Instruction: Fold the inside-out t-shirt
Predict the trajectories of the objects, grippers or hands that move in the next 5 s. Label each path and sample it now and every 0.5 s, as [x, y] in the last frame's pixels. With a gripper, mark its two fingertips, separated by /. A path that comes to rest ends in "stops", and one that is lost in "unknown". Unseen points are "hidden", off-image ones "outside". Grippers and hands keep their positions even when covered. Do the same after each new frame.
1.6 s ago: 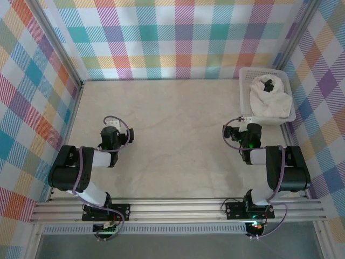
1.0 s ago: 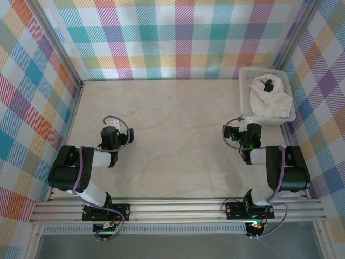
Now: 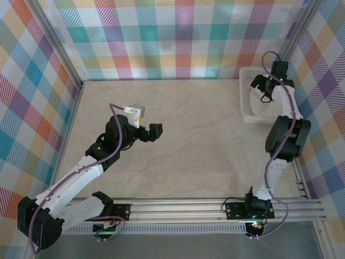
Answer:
white t-shirt: [270, 98] [261, 71] [253, 45] [199, 82] [181, 128] [181, 129] [181, 132] [178, 144] [175, 151] [174, 136] [172, 111]
robot's left gripper: [143, 118]/[160, 123] [140, 128]/[157, 135] [139, 126]/[157, 132] [129, 121]/[149, 122] [146, 130]/[164, 127] [142, 108]/[158, 103] [156, 104]/[158, 103] [137, 140]/[147, 137] [124, 136]/[137, 130] [129, 115]/[129, 115] [86, 71]/[86, 71]
robot's right gripper: [256, 84]/[272, 94] [261, 101]/[262, 101] [264, 41]/[264, 41] [201, 99]/[204, 101] [209, 124]/[220, 128] [209, 135]/[210, 135] [216, 138]/[216, 138] [218, 149]/[218, 149] [213, 145]/[224, 149] [220, 120]/[220, 120] [254, 75]/[254, 75]

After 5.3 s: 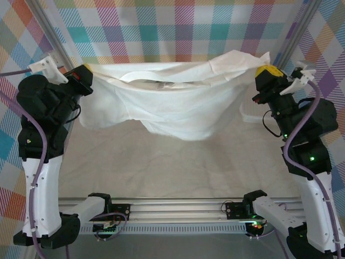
white t-shirt: [170, 96] [168, 103] [169, 124] [170, 137] [170, 137] [170, 136] [170, 135] stops
robot's left gripper: [85, 66]/[85, 65] [53, 39]/[53, 39] [119, 73]/[130, 69] [112, 71]/[131, 72] [137, 139]/[146, 161] [140, 146]/[146, 169] [162, 163]/[162, 186] [174, 159]/[180, 176] [167, 155]/[172, 164] [163, 155]/[169, 162] [165, 151]/[172, 159]
robot's right gripper: [263, 64]/[263, 64] [276, 54]/[276, 54] [219, 76]/[227, 79] [218, 102]/[228, 105] [200, 186]/[211, 184] [201, 184]/[201, 184] [192, 174]/[192, 174] [191, 167]/[191, 167] [201, 165]/[201, 165] [206, 165]/[207, 165] [209, 165]/[209, 165]

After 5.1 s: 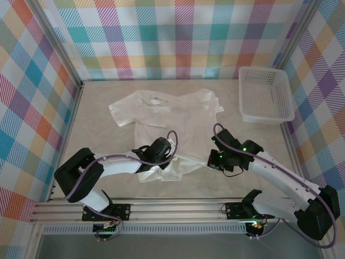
white t-shirt: [170, 133] [172, 129] [173, 125] [174, 122] [177, 120] [181, 115] [185, 107] [188, 102] [183, 112] [183, 115] [184, 119]
robot's left gripper: [165, 152]/[169, 155] [172, 141]/[173, 141] [171, 125]/[171, 125] [177, 106]/[178, 106] [193, 80]/[193, 80] [206, 72]/[206, 71] [211, 66]/[211, 66] [202, 65]/[202, 65] [195, 70]/[196, 70] [141, 66]/[141, 66] [134, 129]/[139, 127]
robot's right gripper: [211, 164]/[211, 164] [193, 158]/[201, 156] [176, 146]/[176, 146] [189, 111]/[190, 111] [175, 116]/[175, 116] [168, 120]/[168, 120] [170, 104]/[170, 104] [170, 119]/[179, 122] [165, 141]/[180, 138] [180, 151]/[181, 151] [188, 108]/[189, 108]

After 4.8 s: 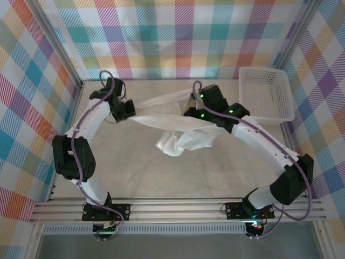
white t-shirt: [181, 120] [189, 118] [188, 139] [188, 145] [188, 147] [184, 141] [180, 136] [183, 139] [184, 139] [182, 138] [181, 139]
robot's left gripper: [132, 115]/[133, 115] [137, 115]/[151, 109] [159, 101]/[173, 100] [161, 135]/[177, 132] [177, 142]/[177, 142] [182, 114]/[183, 114] [174, 113]/[178, 111] [163, 127]/[173, 123] [166, 140]/[166, 140] [167, 116]/[167, 116] [166, 125]/[166, 125]
robot's right gripper: [185, 119]/[185, 119] [186, 98]/[186, 98] [176, 102]/[177, 102] [200, 144]/[200, 144] [204, 158]/[204, 158] [194, 145]/[203, 145] [177, 131]/[177, 131] [181, 122]/[181, 122] [190, 122]/[190, 122] [203, 160]/[211, 162] [177, 142]/[187, 135]

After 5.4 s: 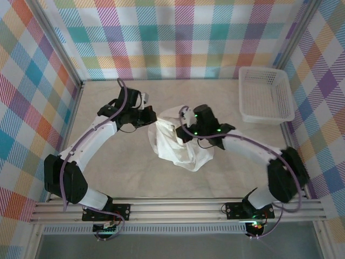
robot's left gripper: [156, 119]/[156, 119] [148, 126]/[156, 124] [162, 137]/[174, 140] [173, 126]/[173, 126] [173, 126]/[173, 126] [174, 127]/[174, 127] [160, 126]/[160, 126] [148, 122]/[155, 123] [166, 135]/[173, 137] [165, 135]/[165, 135] [164, 118]/[164, 118]
robot's right gripper: [177, 131]/[177, 131] [177, 125]/[178, 125] [176, 124]/[176, 124] [192, 122]/[193, 122] [201, 125]/[208, 126] [181, 133]/[188, 139] [177, 122]/[177, 122] [177, 130]/[177, 130] [178, 133]/[178, 133] [179, 133]/[179, 134] [195, 138]/[196, 139]

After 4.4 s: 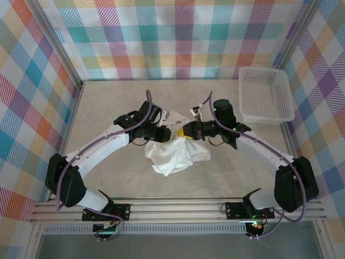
robot's left gripper: [164, 135]/[169, 136] [162, 118]/[162, 118] [167, 120]/[167, 120] [165, 119]/[165, 119] [153, 113]/[158, 113] [154, 122]/[166, 119] [159, 122]/[159, 122] [164, 125]/[174, 123] [166, 135]/[169, 135] [167, 132]/[167, 132] [176, 135]/[176, 134]
robot's right gripper: [178, 134]/[178, 134] [194, 135]/[194, 136] [188, 137]/[198, 130] [174, 132]/[174, 132] [173, 120]/[173, 120] [175, 119]/[175, 119] [180, 119]/[180, 119] [185, 129]/[185, 129] [184, 128]/[184, 128] [189, 137]/[190, 136] [198, 146]/[204, 147]

